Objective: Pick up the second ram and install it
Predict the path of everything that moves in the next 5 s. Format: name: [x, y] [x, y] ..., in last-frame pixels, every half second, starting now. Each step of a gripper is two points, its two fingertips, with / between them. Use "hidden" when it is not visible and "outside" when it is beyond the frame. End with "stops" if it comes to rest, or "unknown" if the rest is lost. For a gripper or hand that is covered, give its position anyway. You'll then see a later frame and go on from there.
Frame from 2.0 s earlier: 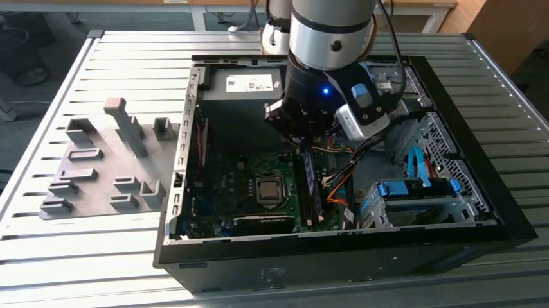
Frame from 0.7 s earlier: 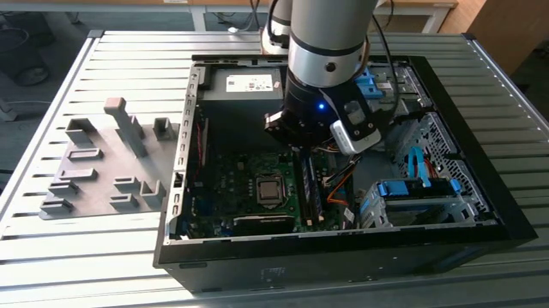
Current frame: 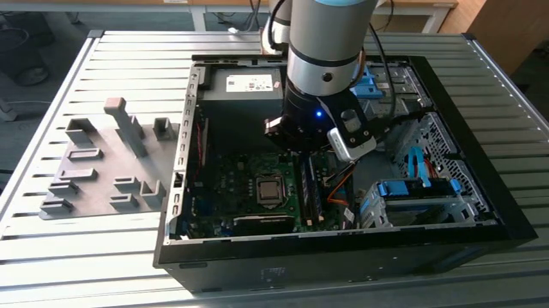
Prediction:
RAM stick: [305, 171] [305, 172] [305, 173] [306, 175] [306, 177] [305, 179] stops
gripper: [303, 162]/[301, 162] [303, 163]/[301, 163] [304, 164]/[302, 164] [305, 166]/[302, 166] [304, 168]/[302, 168] [304, 170]/[302, 170] [304, 173]/[301, 173] stops

